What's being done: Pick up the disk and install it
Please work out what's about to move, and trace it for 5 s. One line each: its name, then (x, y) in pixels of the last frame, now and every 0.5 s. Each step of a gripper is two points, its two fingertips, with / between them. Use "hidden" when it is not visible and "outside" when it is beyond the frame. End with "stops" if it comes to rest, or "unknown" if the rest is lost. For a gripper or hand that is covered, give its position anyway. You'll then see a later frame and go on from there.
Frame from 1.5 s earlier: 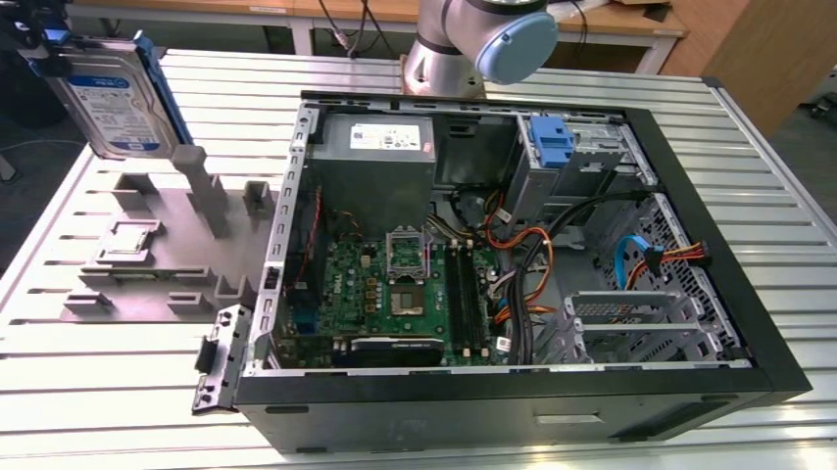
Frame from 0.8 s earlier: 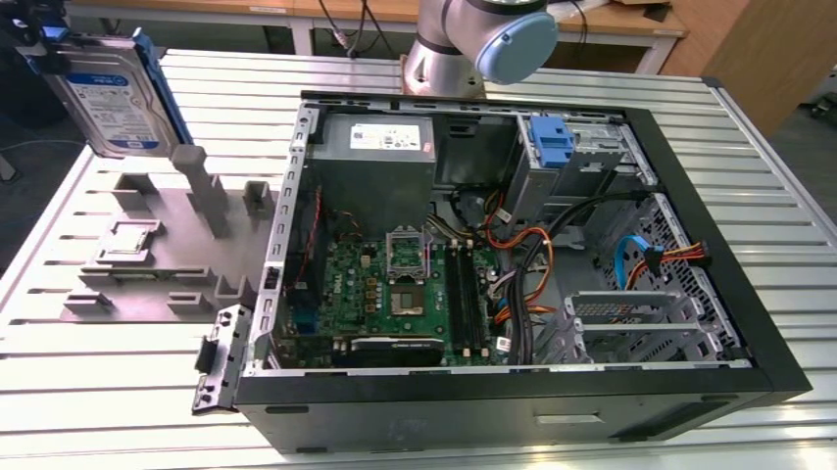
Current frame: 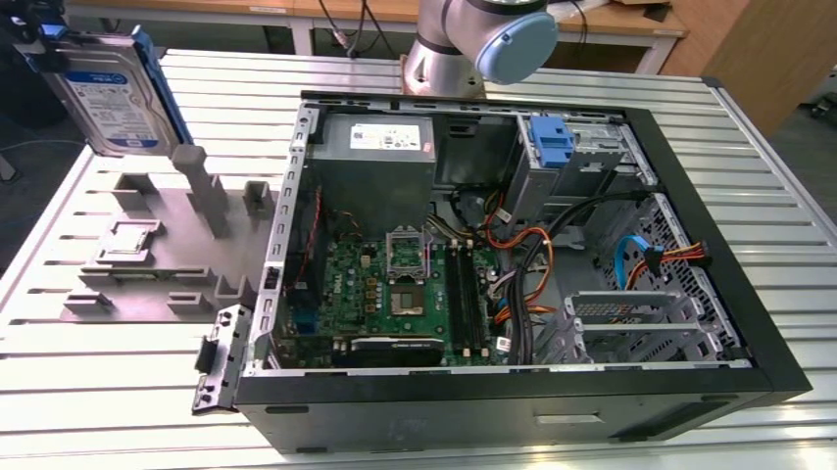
robot gripper: (51, 63)/(59, 50) (50, 61)/(58, 48) (50, 60)/(57, 47) (49, 58)/(57, 45) (48, 57)/(56, 44) (48, 55)/(56, 42) (47, 53)/(55, 40) (46, 52)/(54, 39) (45, 50)/(53, 37) stops

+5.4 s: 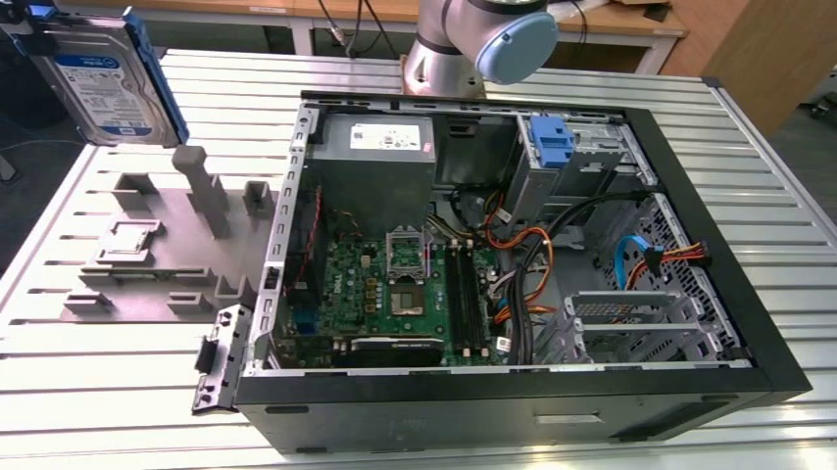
hard disk in blue caddy: (105, 81) (104, 79) (103, 78) (102, 76) (101, 74) (100, 74) (100, 73) (99, 72) (97, 68) (95, 64) (93, 60)
robot gripper: (41, 44)/(48, 31) (39, 42)/(47, 29) (38, 40)/(46, 27) (37, 39)/(44, 25) (35, 37)/(43, 23) (35, 35)/(42, 22) (34, 34)/(42, 21) (33, 33)/(41, 20) (29, 28)/(37, 15) (26, 23)/(34, 10) (24, 19)/(32, 6)

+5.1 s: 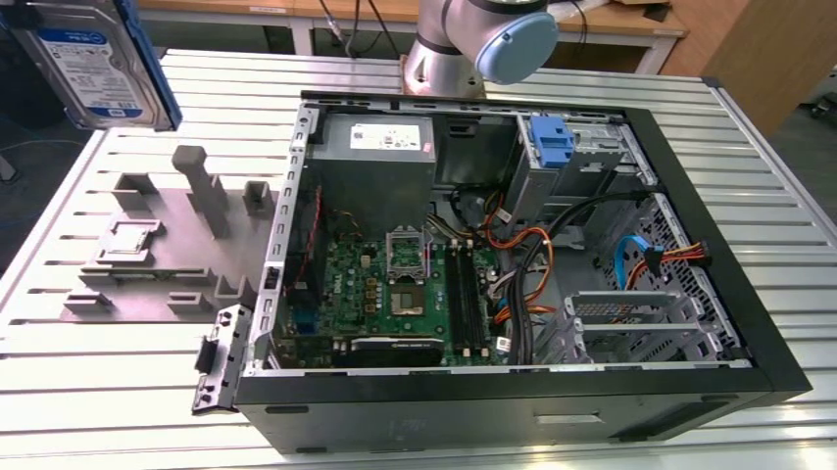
hard disk in blue caddy: (93, 59) (91, 57) (90, 54) (88, 50) (85, 46) (82, 42) (79, 37) (77, 32) (75, 28) (73, 24) (71, 21)

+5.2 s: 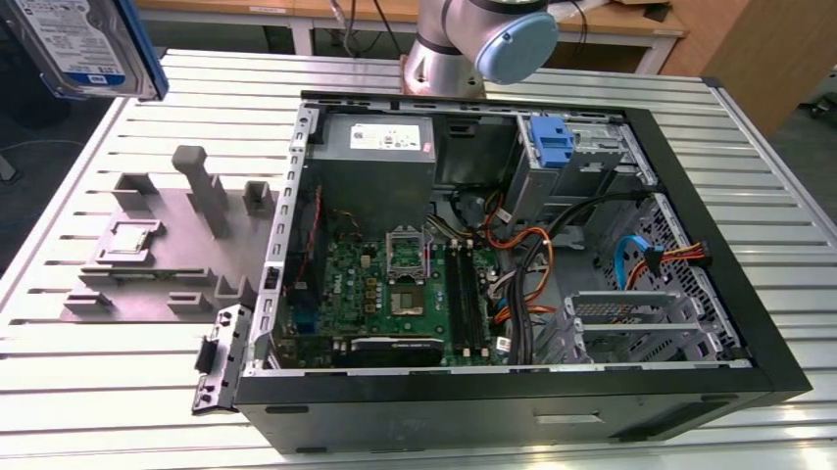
hard disk in blue caddy: (71, 20) (69, 16) (69, 14) (70, 14) (74, 14) (80, 14) (86, 14) (87, 12) stops

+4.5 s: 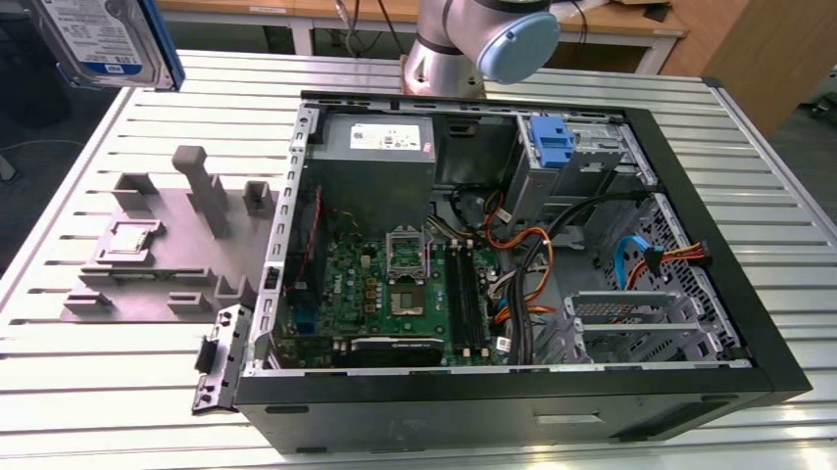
hard disk in blue caddy: (88, 8) (87, 6) (85, 7) (84, 10) (89, 12) (94, 13) (98, 13) (101, 13) (105, 12) stops

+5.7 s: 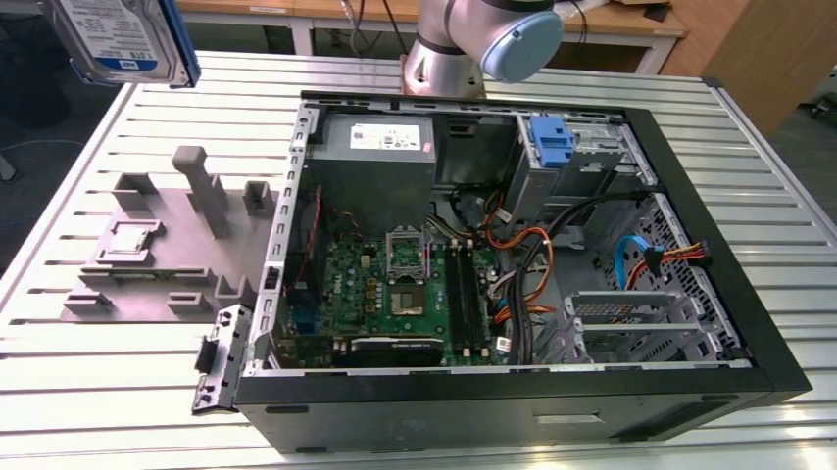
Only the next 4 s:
hard disk in blue caddy: (105, 3) (105, 3) (109, 3) (114, 3) (118, 3) (121, 3) (124, 3) stops

